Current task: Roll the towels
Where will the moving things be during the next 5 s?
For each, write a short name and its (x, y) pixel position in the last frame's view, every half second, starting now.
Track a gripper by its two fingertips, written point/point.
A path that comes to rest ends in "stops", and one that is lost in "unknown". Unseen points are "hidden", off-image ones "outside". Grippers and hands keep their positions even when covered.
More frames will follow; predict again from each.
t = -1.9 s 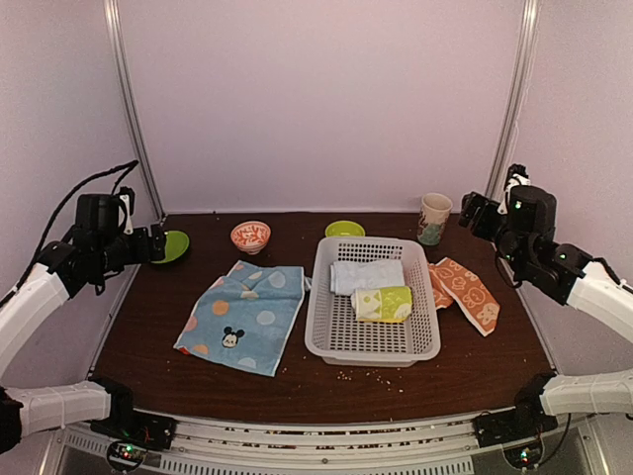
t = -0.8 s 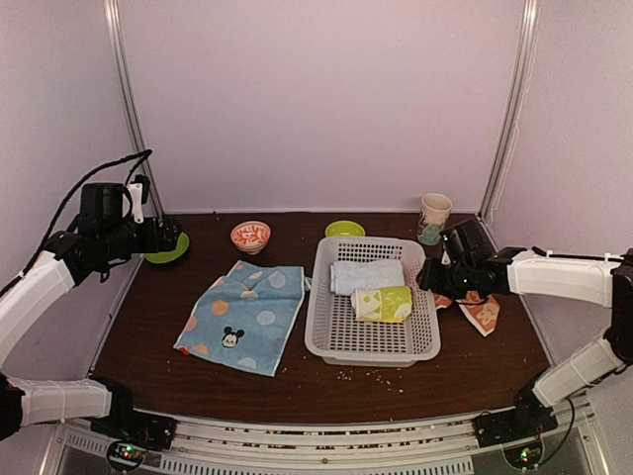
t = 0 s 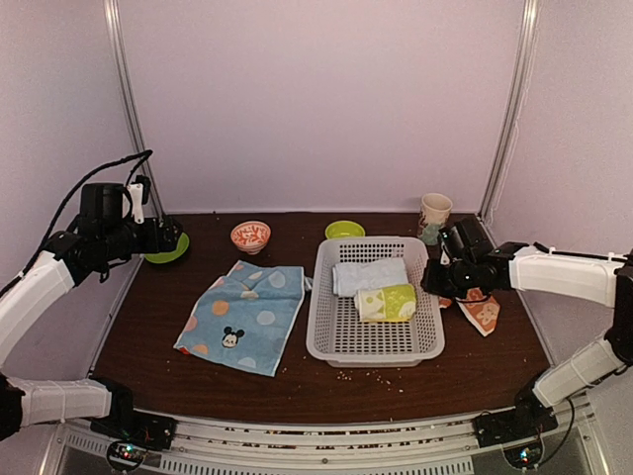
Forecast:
white plastic basket: (375, 304) (418, 286) (407, 302) (378, 300) (359, 288) (352, 279) (372, 274) stops
rolled pale blue towel: (370, 276) (417, 259) (403, 277) (377, 273) (359, 263) (351, 257) (367, 252) (370, 251) (370, 251) (370, 252) (375, 253)
rolled yellow-green towel: (386, 303) (433, 283) (420, 300) (391, 299) (372, 289) (364, 281) (381, 276) (384, 276) stops
orange rabbit towel: (459, 292) (459, 292) (459, 292) (457, 293) (452, 294) (449, 293) (449, 293) (449, 293) (449, 293) (449, 284) (463, 215)
robot's right gripper: (423, 283)/(427, 284) (463, 254)/(467, 256) (452, 272)/(456, 274) (427, 277)/(430, 279) (409, 270)/(412, 272) (401, 263)/(404, 264) (418, 258)/(421, 259) (418, 267)/(441, 277) (464, 287)/(486, 302) (473, 297)/(474, 298) (497, 165)/(498, 166)

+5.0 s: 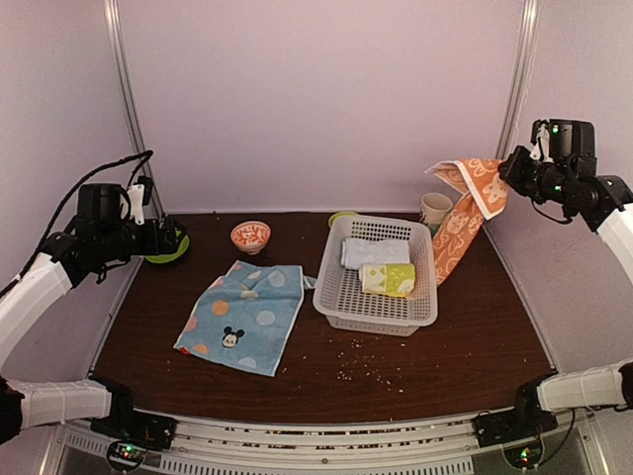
white plastic basket: (376, 276) (376, 276) (376, 276) (376, 276) (376, 276) (376, 276) (379, 277) (391, 283) (424, 288) (445, 280) (453, 277)
rolled pale blue towel: (375, 253) (375, 253) (375, 253) (375, 253) (375, 253) (375, 253) (377, 254) (388, 259) (420, 265) (439, 258) (447, 256)
rolled yellow-green towel: (387, 280) (387, 280) (387, 280) (387, 280) (387, 280) (387, 280) (389, 281) (402, 285) (434, 291) (453, 285) (460, 283)
orange rabbit towel: (462, 216) (485, 204) (477, 201) (327, 235) (287, 308) (286, 338) stops
robot's left gripper: (153, 231)/(186, 230) (150, 230)/(184, 228) (150, 230)/(184, 228) (148, 230)/(182, 228) (132, 226)/(168, 222) (138, 232)/(173, 229) (141, 234)/(176, 231) (142, 234)/(177, 232) (144, 235)/(178, 232) (149, 236)/(183, 233) (154, 237)/(187, 234)
robot's right gripper: (500, 168)/(501, 168) (497, 143)/(497, 143) (487, 100)/(488, 101) (352, 138)/(352, 139) (262, 215)/(275, 218) (420, 227)/(447, 238) (423, 275)/(442, 281) (433, 280)/(437, 281) (476, 294)/(480, 295) (495, 285)/(500, 286) (493, 263)/(518, 267)

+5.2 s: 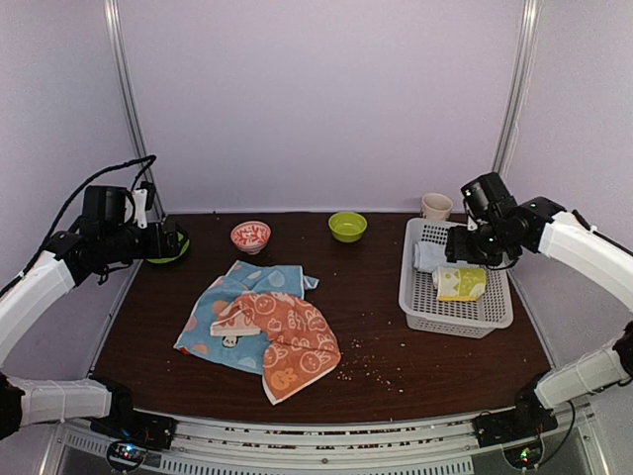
white plastic basket: (454, 278) (455, 278) (470, 277) (495, 279) (498, 271) (490, 258) (480, 249) (473, 247) (465, 245) stops
rolled pale blue towel: (447, 257) (448, 257) (460, 257) (483, 259) (485, 251) (476, 239) (466, 232) (459, 230) (451, 229) stops
rolled yellow-green towel: (460, 283) (461, 284) (473, 284) (498, 285) (500, 276) (490, 262) (478, 253) (472, 250) (466, 248) (464, 248) hidden
tall patterned mug: (433, 219) (433, 219) (433, 219) (433, 219) (432, 218) (425, 216) (406, 212) (385, 209) stops
robot's left gripper: (155, 238)/(188, 235) (155, 238)/(188, 235) (155, 238)/(188, 235) (156, 239)/(189, 236) (157, 240)/(190, 237) (158, 243)/(191, 241) (159, 245)/(192, 242) (160, 245)/(193, 243) (160, 244)/(193, 241) (160, 244)/(193, 242) (164, 245)/(199, 246)
robot's right gripper: (447, 251)/(474, 254) (391, 273)/(418, 275) (426, 284)/(433, 284) (452, 283)/(457, 284) (448, 264)/(453, 264) (443, 256)/(448, 256) (429, 247)/(434, 247) (426, 248)/(430, 248) (408, 241)/(426, 244) (381, 219)/(409, 221) (303, 356)/(326, 342)

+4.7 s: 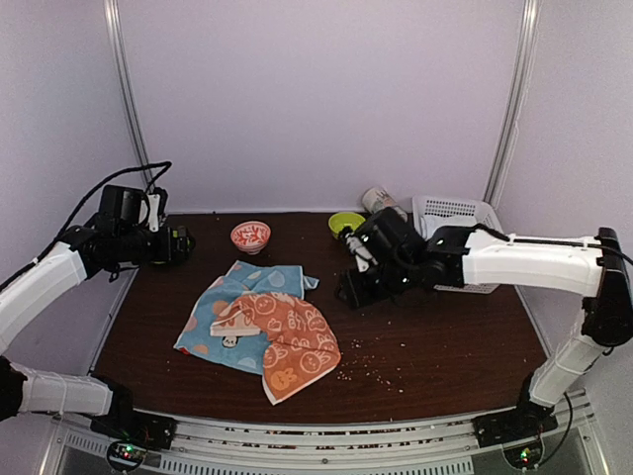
orange rabbit towel: (286, 339) (286, 339) (295, 317) (332, 317) (362, 317) (366, 317) (369, 317) (368, 314) (360, 315) (343, 314) (335, 316)
robot's left gripper: (162, 244)/(195, 243) (162, 246)/(197, 247) (161, 247)/(196, 248) (161, 246)/(196, 248) (230, 275)/(259, 292) (319, 343)/(340, 371) (314, 357)/(329, 375) (304, 332)/(305, 332) (280, 277)/(280, 277) (260, 258)/(260, 258) (257, 265)/(257, 265)
robot's right gripper: (337, 293)/(356, 287) (309, 354)/(330, 340) (330, 294)/(330, 293) (371, 302)/(394, 295) (389, 324)/(411, 317) (419, 307)/(442, 306) (426, 301)/(448, 300) (420, 302)/(442, 301) (384, 337)/(405, 331) (363, 362)/(382, 350) (376, 380)/(394, 366)

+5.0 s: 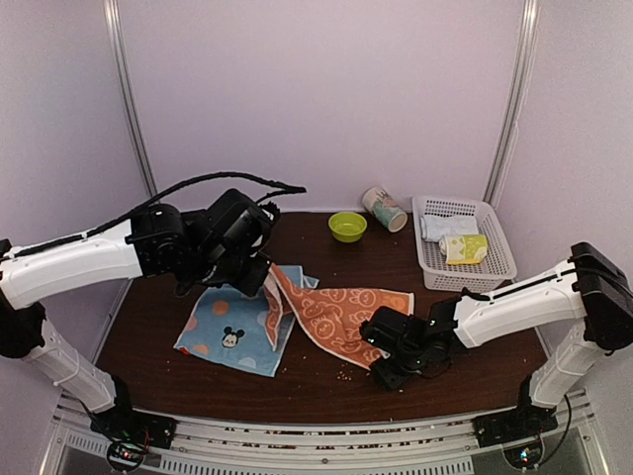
orange rabbit towel: (335, 316) (330, 305) (325, 270) (329, 299) (337, 318) (346, 329) (338, 330) (339, 307) (337, 314) (345, 361) (348, 343)
robot's left gripper: (257, 265)/(257, 265) (244, 247)/(244, 247) (205, 246)/(205, 246) (190, 276)/(190, 276) (208, 308)/(208, 308) (224, 307)/(224, 307) (224, 309)/(225, 309) (252, 264)/(252, 264) (203, 277)/(203, 277) (247, 303)/(247, 304) (262, 294)/(262, 294)
robot's right gripper: (377, 379)/(394, 367) (399, 334)/(400, 333) (462, 226)/(463, 226) (492, 246)/(492, 246) (494, 269)/(495, 269) (491, 267)/(491, 267) (477, 268)/(478, 267) (434, 249)/(435, 249) (487, 249)/(488, 248) (438, 296)/(438, 296) (436, 290)/(437, 291)

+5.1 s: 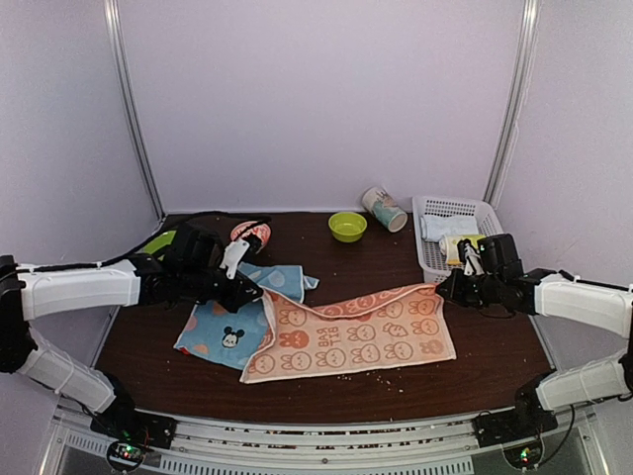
robot's left gripper: (261, 292)/(261, 292) (250, 311)/(250, 311) (250, 281)/(250, 281) (251, 312)/(252, 312) (253, 309)/(254, 310) (268, 300)/(273, 310) (245, 286)/(270, 303) (316, 311)/(334, 324) (314, 323)/(330, 341) (317, 322)/(328, 337) (322, 326)/(323, 326)
robot's right gripper: (438, 289)/(438, 289) (443, 303)/(444, 304) (444, 300)/(445, 300) (442, 304)/(443, 304) (442, 308)/(443, 308) (440, 308)/(441, 309) stops

